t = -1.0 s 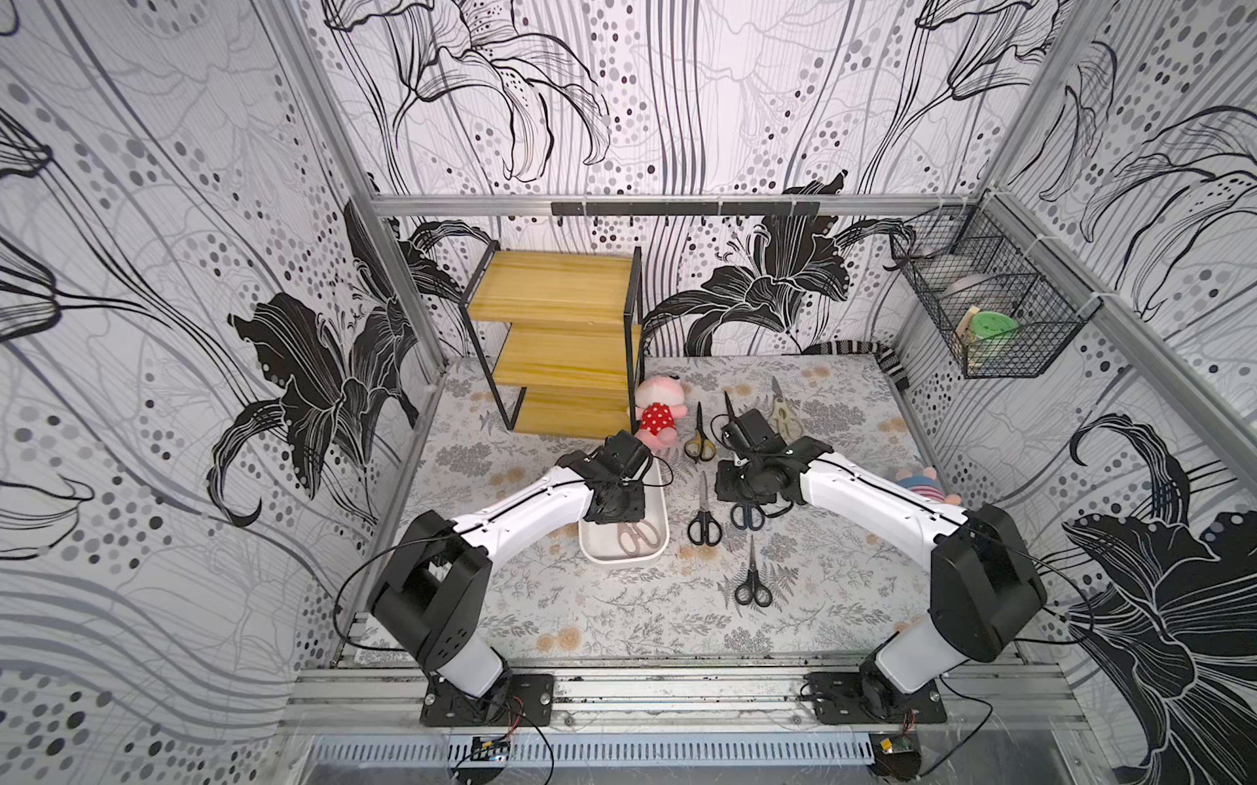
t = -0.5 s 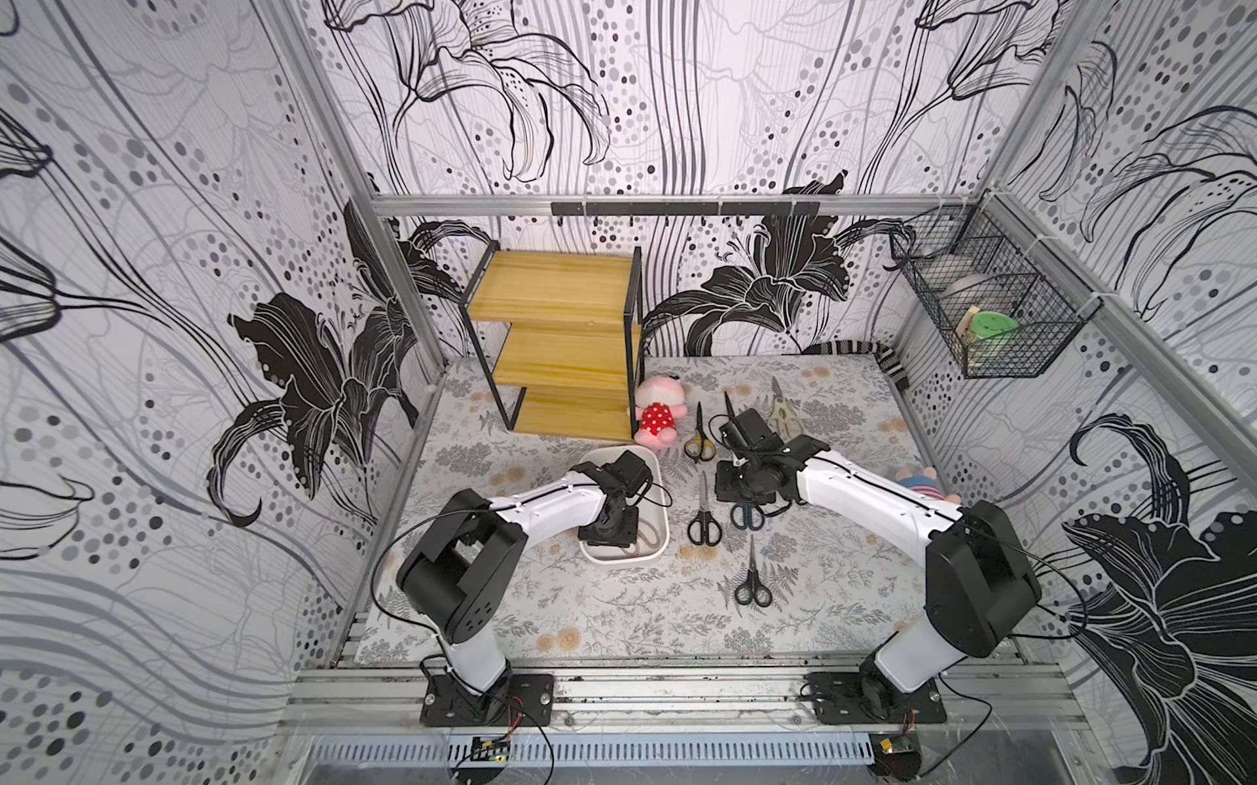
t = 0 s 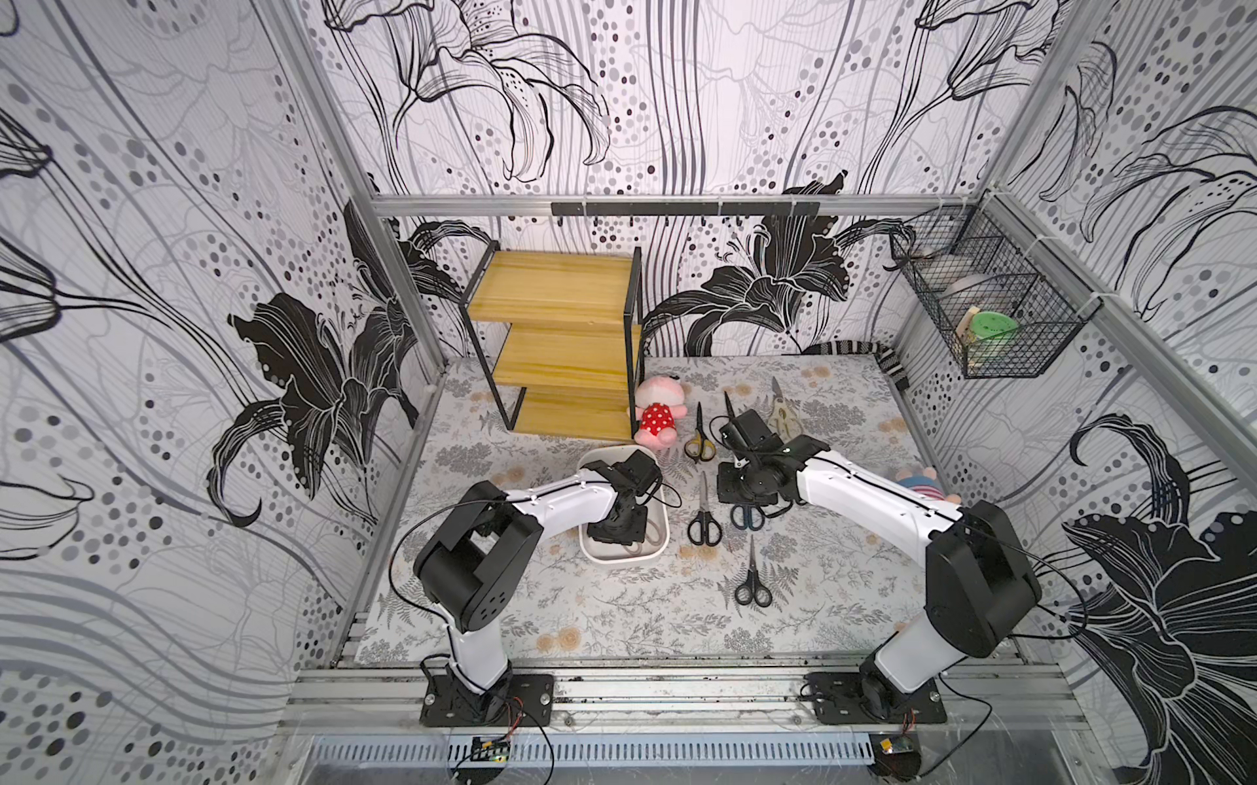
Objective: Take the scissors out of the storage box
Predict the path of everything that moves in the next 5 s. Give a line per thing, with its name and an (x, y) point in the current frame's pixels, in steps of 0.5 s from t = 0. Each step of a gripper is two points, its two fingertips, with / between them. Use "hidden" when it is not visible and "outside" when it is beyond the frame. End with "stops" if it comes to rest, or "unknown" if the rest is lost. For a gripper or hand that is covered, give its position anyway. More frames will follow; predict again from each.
pink scissors: (631, 512) (628, 508) (630, 495) (636, 486) (640, 481) (641, 481) (668, 494) (702, 540) (727, 566) (761, 561) (789, 567)
robot's left gripper: (617, 536)/(623, 537) (614, 537)/(617, 537) (612, 510)/(614, 510) (621, 503)/(623, 503) (625, 497)/(628, 497) (617, 493)/(635, 494) (594, 474)/(626, 472) (591, 450)/(620, 440) (586, 459)/(615, 449) (591, 463)/(621, 455) (593, 462)/(623, 456)
robot's right gripper: (718, 488)/(737, 489) (716, 485)/(734, 487) (679, 456)/(695, 456) (651, 473)/(665, 470) (651, 482)/(659, 481) (653, 484)/(655, 483) (677, 505)/(679, 505) (727, 576)/(730, 577) (737, 590)/(740, 591) (769, 583)/(772, 585) (802, 575)/(806, 576)

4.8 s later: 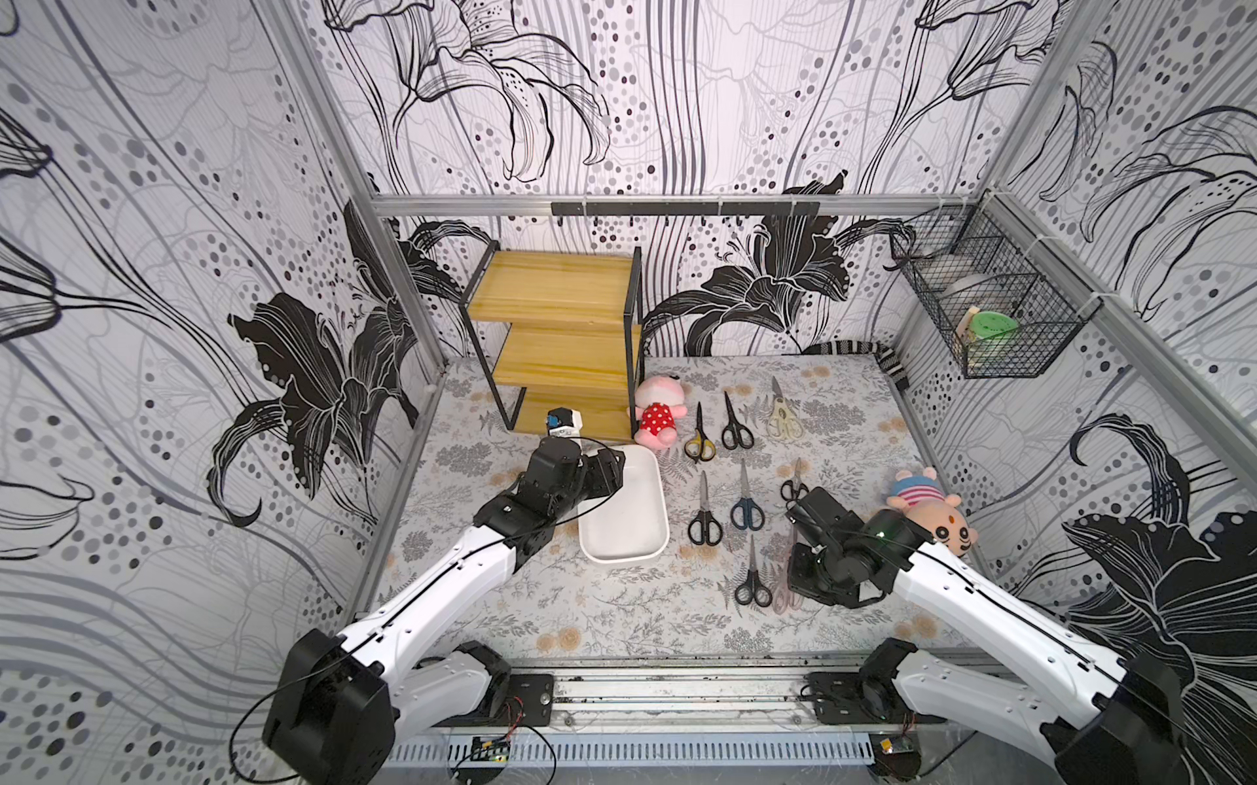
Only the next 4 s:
robot's left gripper: (593, 463)/(623, 456) (591, 461)/(621, 456) (590, 460)/(620, 455) (590, 460)/(620, 455) (581, 459)/(612, 453) (519, 453)/(552, 441) (486, 471)/(519, 460) (489, 463)/(535, 456) (490, 457)/(536, 451)
robot's right gripper: (794, 585)/(797, 586) (794, 581)/(798, 582) (805, 593)/(808, 594) (813, 599)/(820, 600) (800, 563)/(811, 563) (808, 460)/(826, 462) (838, 484)/(856, 486) (829, 464)/(878, 469) (824, 469)/(872, 471)

